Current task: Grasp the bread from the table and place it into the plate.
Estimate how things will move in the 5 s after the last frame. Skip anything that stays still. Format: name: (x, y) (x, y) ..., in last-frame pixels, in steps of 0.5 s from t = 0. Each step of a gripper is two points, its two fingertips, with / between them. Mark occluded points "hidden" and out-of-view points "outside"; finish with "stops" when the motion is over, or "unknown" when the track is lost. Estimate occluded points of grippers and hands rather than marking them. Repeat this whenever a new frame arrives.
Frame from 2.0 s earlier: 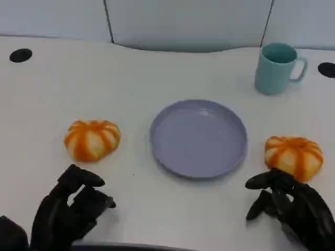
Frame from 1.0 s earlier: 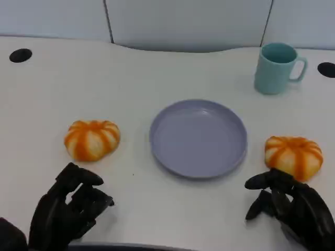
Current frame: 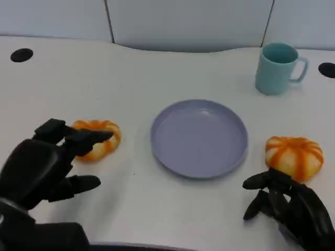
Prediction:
orange striped bread bun: (92, 140) (92, 140) (92, 140) (92, 140) (92, 140) (93, 140) (98, 138) (98, 141) (101, 128) (105, 116) (141, 99)
left gripper: (99, 181)/(113, 134) (89, 165)/(105, 113) (83, 153)/(99, 98) (90, 154)/(104, 108) (95, 155)/(107, 118) (98, 156)/(104, 126) (100, 154)/(108, 125) (99, 154)/(107, 128) (103, 144)/(107, 117) (106, 133)/(108, 106) (139, 119)/(142, 90)
right gripper: (271, 190)/(243, 185) (271, 190)/(243, 185) (271, 191)/(243, 186) (273, 195)/(244, 190) (274, 200)/(245, 193) (277, 204)/(247, 197) (285, 207)/(250, 199) (284, 207)/(250, 199) (283, 206)/(249, 198) (281, 205)/(249, 197) (276, 201)/(244, 195)

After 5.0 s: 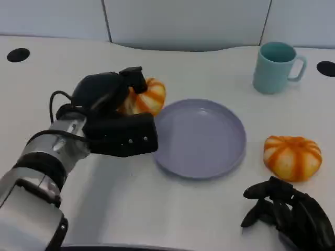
orange striped bread bun: (141, 99) (175, 108) (192, 123) (191, 136) (200, 149) stops
left gripper: (139, 119)/(142, 90) (169, 128)/(177, 98) (184, 141)/(196, 112) (182, 152)/(196, 125) (183, 154)/(210, 114) (186, 146)/(209, 102) (179, 137)/(184, 86) (149, 130)/(155, 79) (125, 162)/(137, 130) (113, 190)/(115, 173) (108, 194)/(100, 187)
right gripper: (276, 201)/(244, 195) (271, 199)/(239, 194) (267, 199)/(235, 193) (265, 200)/(233, 194) (265, 200)/(233, 194) (264, 200)/(232, 194) (265, 198)/(233, 191) (267, 196)/(236, 189) (265, 194)/(236, 187) (266, 193)/(237, 186) (268, 191)/(240, 185)

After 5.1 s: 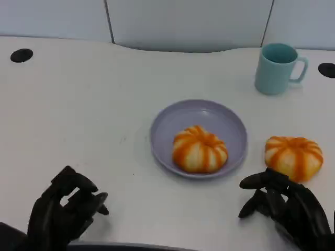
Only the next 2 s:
left gripper: (107, 195)/(97, 190) (108, 195)/(100, 186) (104, 199)/(104, 181) (101, 199)/(104, 177) (102, 197)/(104, 176)

